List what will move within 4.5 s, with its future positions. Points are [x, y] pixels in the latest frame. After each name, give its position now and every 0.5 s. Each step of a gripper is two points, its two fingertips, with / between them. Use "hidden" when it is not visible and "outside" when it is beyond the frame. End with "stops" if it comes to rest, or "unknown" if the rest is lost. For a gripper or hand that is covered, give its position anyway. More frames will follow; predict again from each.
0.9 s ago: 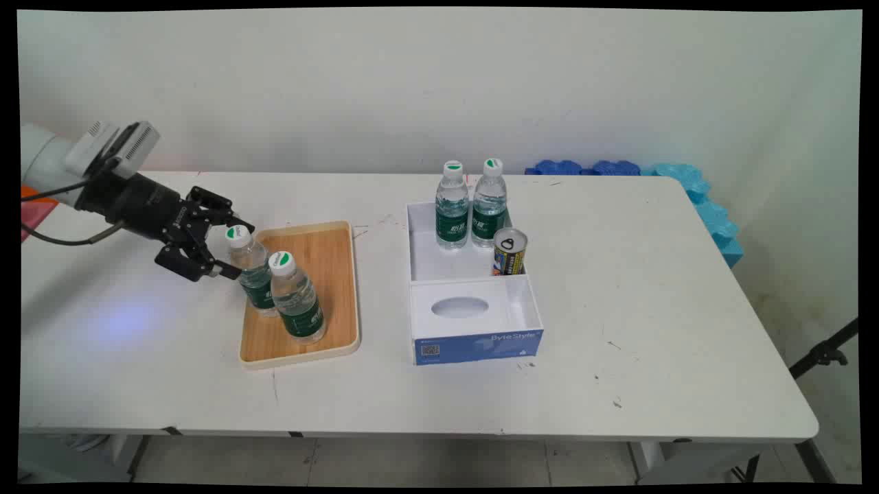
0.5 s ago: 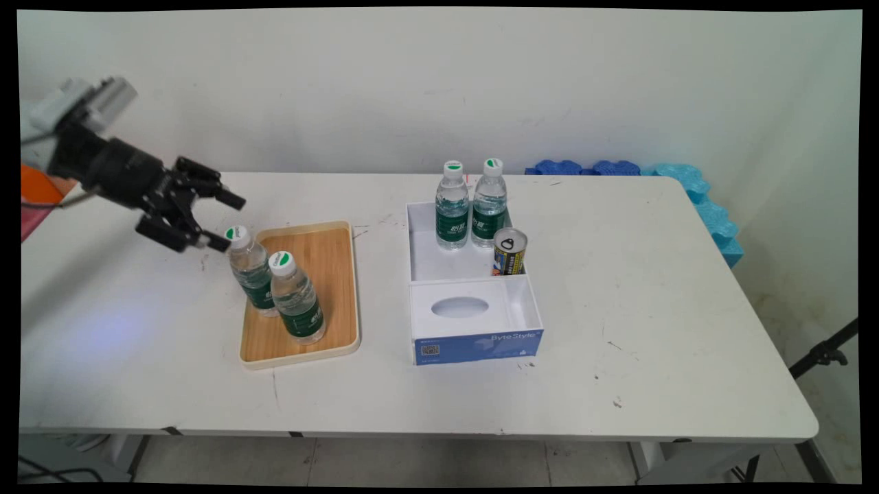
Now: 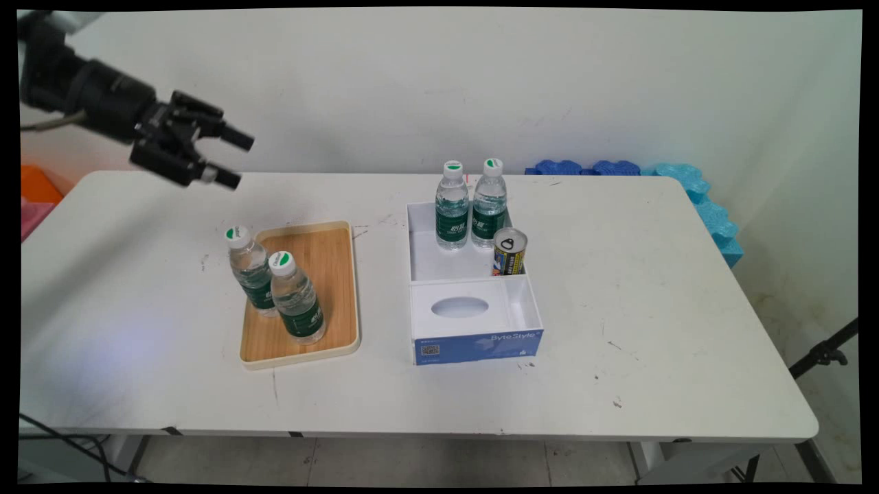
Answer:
clear water bottle with green label: [452, 206] [452, 206] [452, 206] [452, 206] [452, 205] [452, 203] [447, 193] [414, 162] [356, 142] [303, 175]
black robot gripper: [251, 143]/[238, 182] [322, 123]/[324, 161] [375, 134]/[381, 170] [424, 146]/[434, 182] [441, 162]/[450, 195] [447, 169]/[457, 196] [442, 158]/[452, 183] [406, 122]/[415, 147] [348, 107]/[353, 134] [296, 142]/[300, 168]

